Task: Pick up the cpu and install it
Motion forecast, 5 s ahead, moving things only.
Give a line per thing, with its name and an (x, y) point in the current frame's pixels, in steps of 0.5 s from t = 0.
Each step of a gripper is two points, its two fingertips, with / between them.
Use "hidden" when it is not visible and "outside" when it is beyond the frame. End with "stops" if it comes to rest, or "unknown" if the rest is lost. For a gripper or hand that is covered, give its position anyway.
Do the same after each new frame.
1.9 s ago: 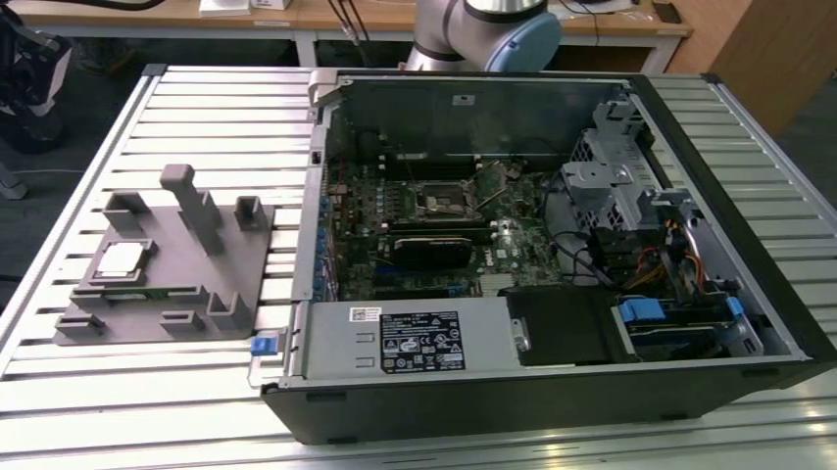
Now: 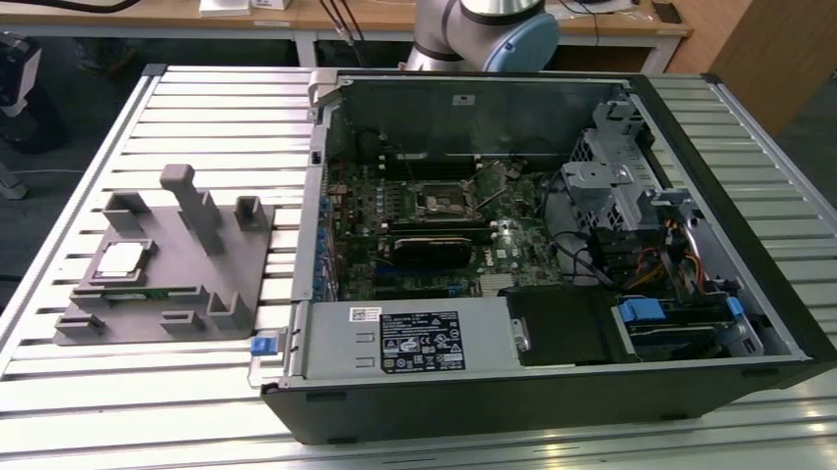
gripper: (41, 147)/(41, 147) (40, 148)/(39, 148) (40, 150)/(39, 150) (40, 153)/(40, 153) (42, 156)/(42, 156) (46, 161)/(45, 161) (49, 165)/(49, 165) (52, 166)/(51, 166) (53, 169)/(53, 169) (55, 171)/(55, 171) (60, 177)/(60, 177)

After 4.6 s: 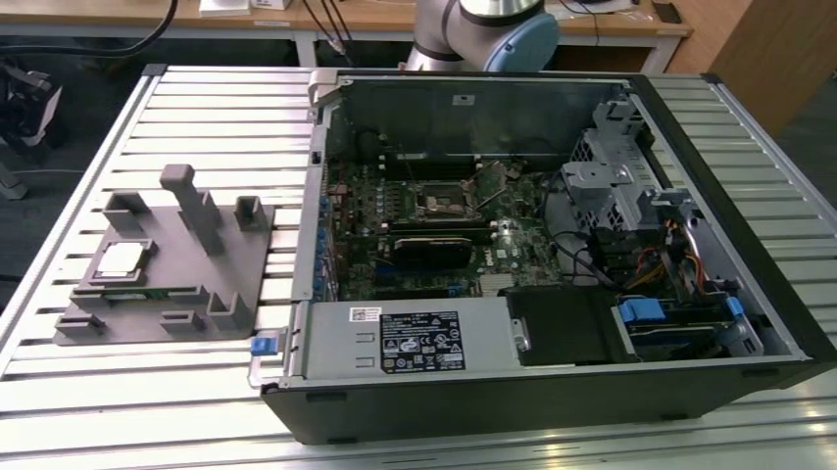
gripper: (56, 172)/(55, 172) (61, 178)/(61, 178) (65, 183)/(64, 183) (66, 185)/(65, 185) (67, 187)/(67, 187) (69, 189)/(68, 189) (70, 191)/(69, 191) (71, 192)/(70, 192) (72, 194)/(72, 194) (75, 198)/(75, 198) (79, 203)/(79, 203)

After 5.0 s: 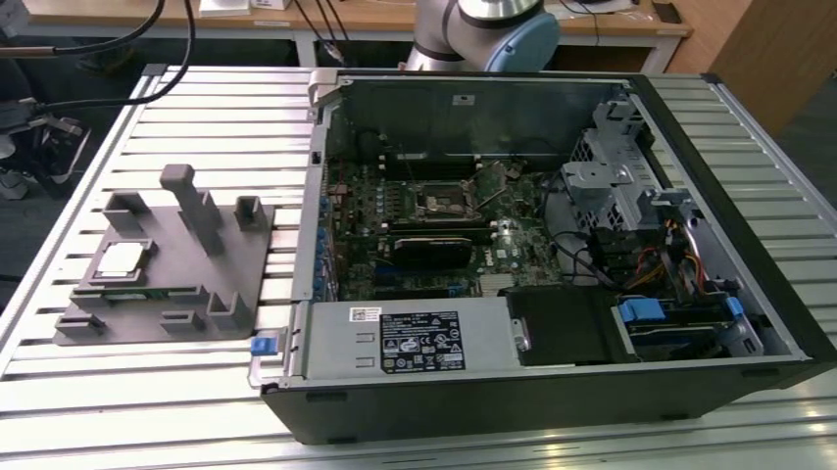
gripper: (79, 203)/(79, 203) (80, 210)/(79, 210) (81, 212)/(81, 212) (83, 213)/(82, 213) (84, 215)/(83, 215) (85, 216)/(84, 216) (86, 217)/(85, 217) stops

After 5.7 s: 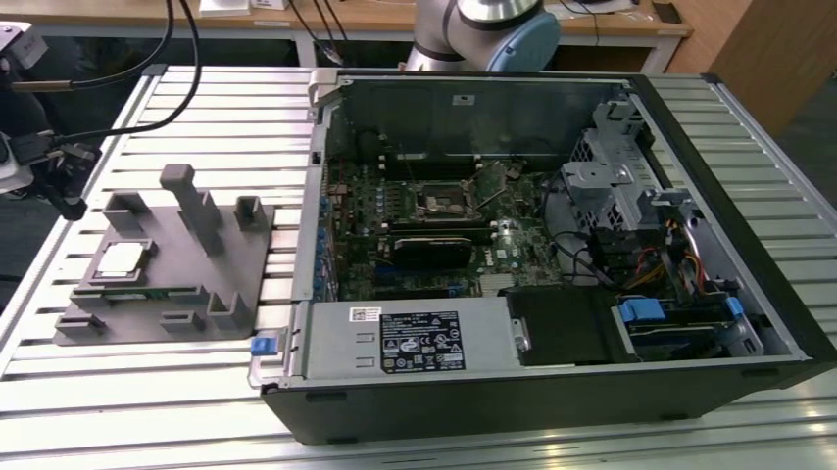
gripper: (91, 222)/(90, 222) (92, 224)/(91, 224) (94, 226)/(94, 226) (107, 232)/(90, 232) (120, 235)/(87, 235) (124, 237)/(92, 237) (126, 242)/(95, 241) (132, 246)/(96, 245) (136, 249)/(99, 248) (141, 250)/(104, 249) (143, 250)/(106, 250)

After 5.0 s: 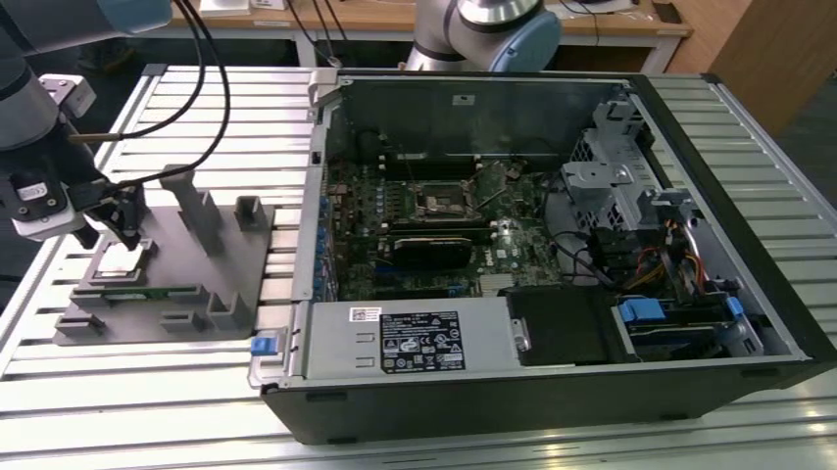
gripper: (143, 250)/(106, 250) (145, 251)/(108, 250) (146, 252)/(109, 251) (146, 253)/(109, 252) (147, 254)/(110, 254) (147, 256)/(111, 255) (150, 257)/(108, 256) (155, 258)/(104, 257) stops

